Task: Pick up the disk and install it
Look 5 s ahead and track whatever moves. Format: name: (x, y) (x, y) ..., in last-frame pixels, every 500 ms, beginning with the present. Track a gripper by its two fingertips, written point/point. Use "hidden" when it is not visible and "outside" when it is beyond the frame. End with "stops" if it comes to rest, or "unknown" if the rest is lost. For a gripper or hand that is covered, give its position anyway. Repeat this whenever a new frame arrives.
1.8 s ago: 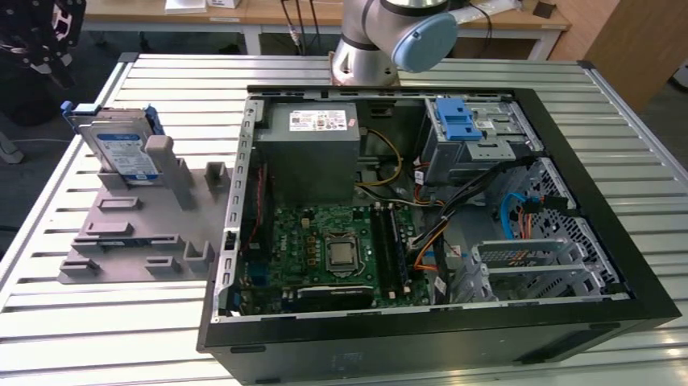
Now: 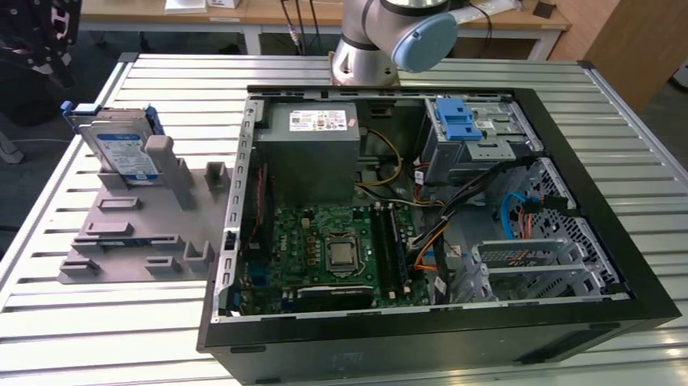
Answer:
gripper: (70, 90)/(70, 90) (70, 90)/(70, 90) (70, 90)/(70, 90) (70, 90)/(70, 91) (70, 90)/(70, 91) (70, 91)/(69, 91) (70, 91)/(69, 91) (70, 91)/(70, 92) (73, 92)/(72, 93) (76, 88)/(69, 97) (80, 85)/(66, 104)

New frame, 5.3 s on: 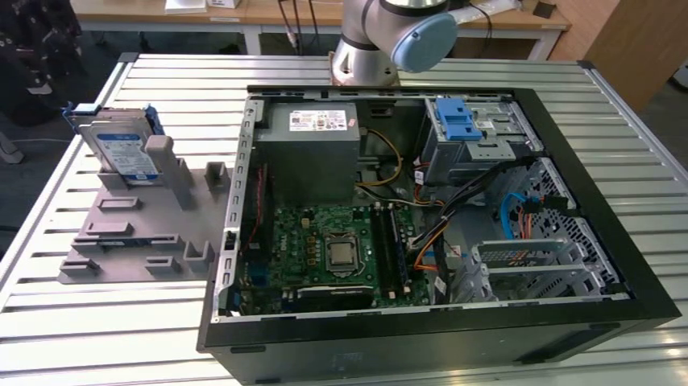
gripper: (83, 85)/(66, 109) (87, 87)/(68, 116) (90, 91)/(72, 120) (91, 93)/(73, 122) (93, 95)/(74, 124) (94, 97)/(76, 126) (95, 100)/(77, 129) (97, 105)/(80, 133) (100, 109)/(83, 138) (101, 113)/(86, 140) (102, 116)/(88, 141)

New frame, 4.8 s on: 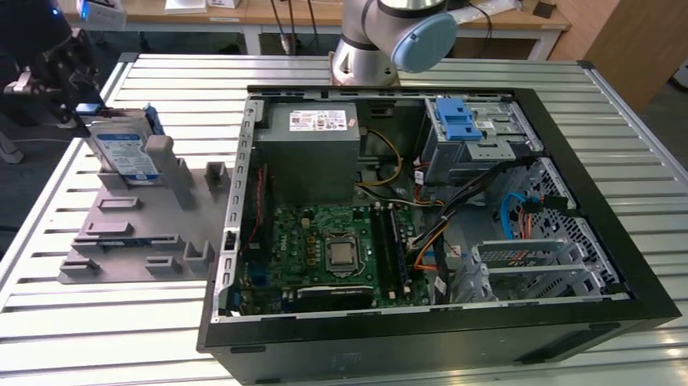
gripper: (101, 115)/(87, 140) (102, 118)/(89, 141) (103, 121)/(91, 142) (104, 121)/(92, 142) (104, 122)/(93, 143) (105, 122)/(93, 143) (106, 124)/(95, 146) stops

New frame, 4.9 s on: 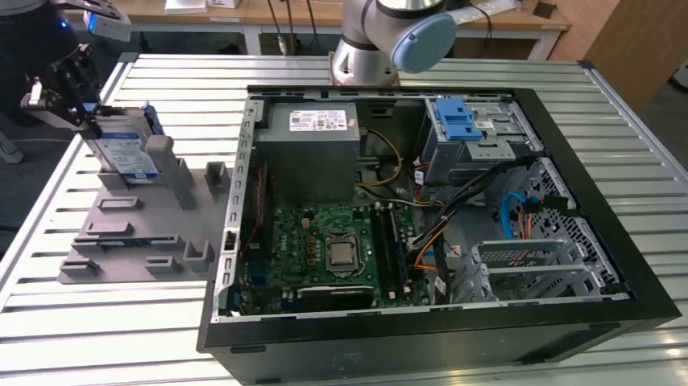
hard disk in blue caddy: (122, 142) (121, 140) (120, 137) (118, 135) (117, 132) (115, 129) (114, 127) stops
gripper: (104, 129)/(97, 141) (103, 127)/(96, 140) (102, 125)/(95, 137) (100, 122)/(93, 134) (97, 118)/(90, 130) (95, 114)/(88, 127) (93, 112)/(86, 124) stops

